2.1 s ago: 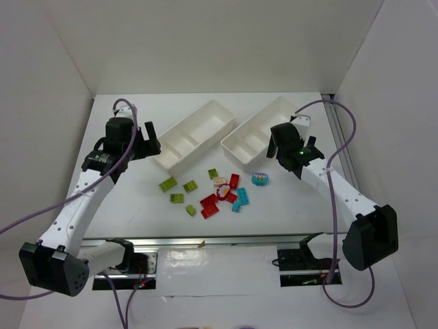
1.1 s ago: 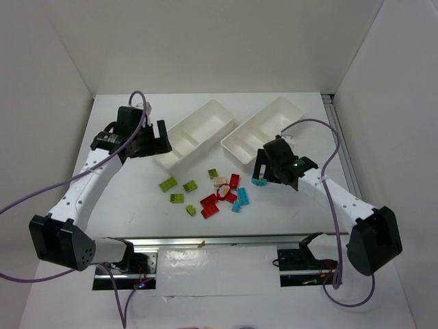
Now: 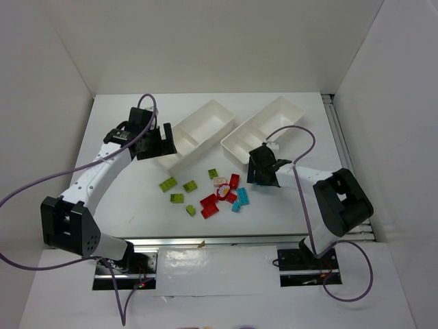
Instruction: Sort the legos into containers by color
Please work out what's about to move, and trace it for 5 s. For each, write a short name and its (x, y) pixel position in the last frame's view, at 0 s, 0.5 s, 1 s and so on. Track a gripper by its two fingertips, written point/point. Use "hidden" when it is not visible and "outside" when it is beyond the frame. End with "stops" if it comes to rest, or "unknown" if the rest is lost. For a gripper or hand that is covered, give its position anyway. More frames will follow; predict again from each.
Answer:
rounded blue printed lego: (259, 179) hidden hidden (237, 150) stops
long blue lego brick: (242, 196) (242, 196) (242, 196) (242, 196) (242, 196) (243, 196) (247, 195) (248, 194) (248, 194) hidden (239, 151)
robot's left gripper: (154, 155)/(175, 151) (154, 155)/(175, 151) (156, 157)/(177, 153) (156, 157)/(177, 153) (156, 157)/(177, 153) (158, 158)/(179, 154) (159, 158)/(180, 155) (160, 156)/(181, 153) (160, 158)/(181, 155) stops
robot's right gripper: (253, 179)/(271, 181) (258, 172)/(273, 174) (238, 135)/(254, 137) (237, 141)/(255, 142) (239, 189)/(260, 186) (238, 197)/(253, 194) (245, 188)/(254, 187) (242, 156)/(259, 154) (242, 195)/(260, 192) (248, 189)/(256, 188) (237, 146)/(245, 145)

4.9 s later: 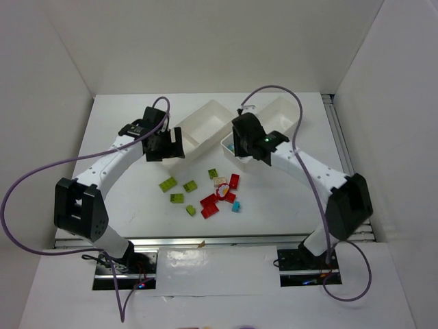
small blue lego brick: (235, 206) (235, 206) (235, 206) (235, 206) hidden hidden hidden hidden (244, 157) (244, 157) hidden
robot's left gripper: (163, 159)/(183, 156) (163, 160)/(184, 157) (163, 160)/(184, 157) (163, 160)/(184, 157) (164, 161)/(185, 158) (164, 161)/(185, 158) (160, 162)/(182, 160) (153, 164)/(175, 162) stops
robot's right gripper: (239, 149)/(247, 148) (236, 145)/(252, 143) (227, 195)/(246, 188) (231, 212)/(245, 206) (233, 208)/(240, 205) (240, 176)/(249, 174) (240, 136)/(249, 136) (237, 140)/(247, 140) (235, 146)/(246, 145) (216, 190)/(234, 185) (216, 195)/(230, 190)

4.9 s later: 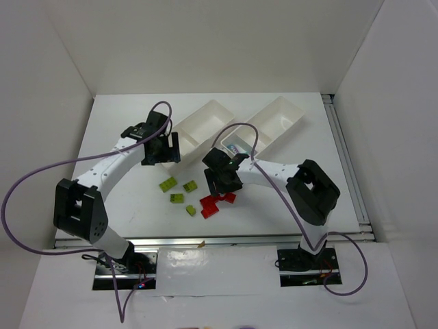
rounded red flower lego: (222, 192) (221, 189) (223, 181) (223, 183) (223, 189) (223, 189) (223, 189) (224, 187) (234, 167) (263, 127) (275, 119)
long red lego brick: (209, 200) (208, 195) (209, 187) (209, 190) (209, 198) stops
robot's right gripper: (215, 195)/(231, 190) (214, 191)/(227, 187) (217, 179)/(229, 176) (216, 180)/(228, 177) (215, 191)/(232, 185) (215, 189)/(229, 185) (214, 186)/(229, 182) (217, 186)/(227, 183) (223, 150)/(234, 149) (267, 110)/(277, 113) (262, 111)/(274, 114)

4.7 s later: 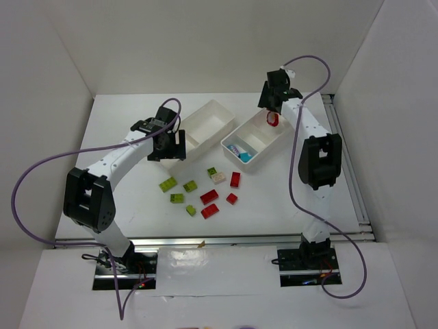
long red lego brick: (209, 197) (209, 197) hidden hidden hidden hidden (273, 123) stops
robot's left gripper: (160, 160)/(182, 159) (160, 160)/(181, 158) (158, 159)/(180, 157) (158, 161)/(179, 159) (159, 161)/(180, 159) (155, 168)/(177, 166) (153, 172)/(175, 170) (151, 167)/(173, 165) (151, 166)/(174, 164) stops
robot's right gripper: (265, 106)/(280, 110) (236, 137)/(254, 137) (205, 200)/(224, 190) (204, 202)/(221, 192) (205, 181)/(221, 175) (255, 117)/(271, 120) (265, 108)/(284, 113) (224, 171)/(245, 167) (226, 184)/(243, 183) (228, 181)/(236, 180) (237, 138)/(246, 139)

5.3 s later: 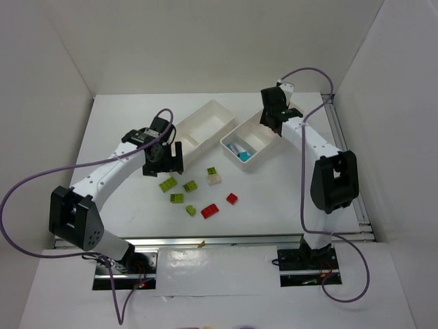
small square red lego brick: (232, 199) (232, 199) (232, 199) (232, 199) (235, 192) (249, 159) (270, 127) hidden (272, 132) stops
long red lego brick: (209, 211) (209, 211) (209, 211) (209, 211) (209, 211) (209, 211) (209, 211) (209, 211) (209, 211) (210, 209) (214, 201)
robot's left gripper: (157, 175)/(180, 173) (166, 186)/(188, 184) (164, 179)/(186, 177) (160, 178)/(182, 177) (160, 177)/(182, 176) (161, 178)/(183, 177) (175, 180)/(197, 184) (173, 180)/(195, 183) (151, 168)/(173, 164) (150, 176)/(172, 171) (150, 175)/(172, 170)
robot's right gripper: (267, 119)/(275, 121) (257, 117)/(273, 120) (229, 187)/(245, 184) (227, 200)/(240, 193) (226, 189)/(232, 186) (241, 155)/(249, 153) (274, 114)/(284, 116) (249, 127)/(265, 127) (205, 210)/(219, 198) (211, 218)/(221, 204) (205, 202)/(215, 192)

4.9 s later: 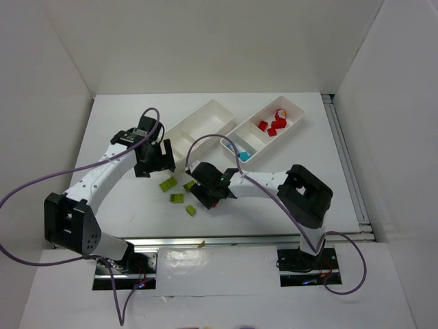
long red lego brick: (213, 202) (217, 199) hidden (276, 118) (279, 129) stops
small green lego brick: (191, 210) (191, 210) (191, 210) (191, 210) (191, 210) (192, 210) (198, 179) (171, 149) (169, 156) hidden (169, 156)
robot's left gripper: (150, 175)/(172, 170) (150, 175)/(172, 170) (163, 177)/(185, 176) (174, 192)/(197, 194) (184, 210)/(203, 210) (188, 211)/(201, 210) (195, 185)/(201, 185) (167, 148)/(172, 146) (161, 151)/(179, 145) (167, 192)/(189, 191) (168, 196)/(187, 195)
robot's right gripper: (206, 203)/(216, 192) (210, 197)/(216, 192) (265, 119)/(273, 120) (269, 107)/(284, 111) (273, 104)/(292, 109) (275, 109)/(294, 114) (277, 110)/(297, 115) (284, 107)/(304, 113) (283, 113)/(303, 117) (280, 116)/(300, 120) (280, 119)/(300, 123)

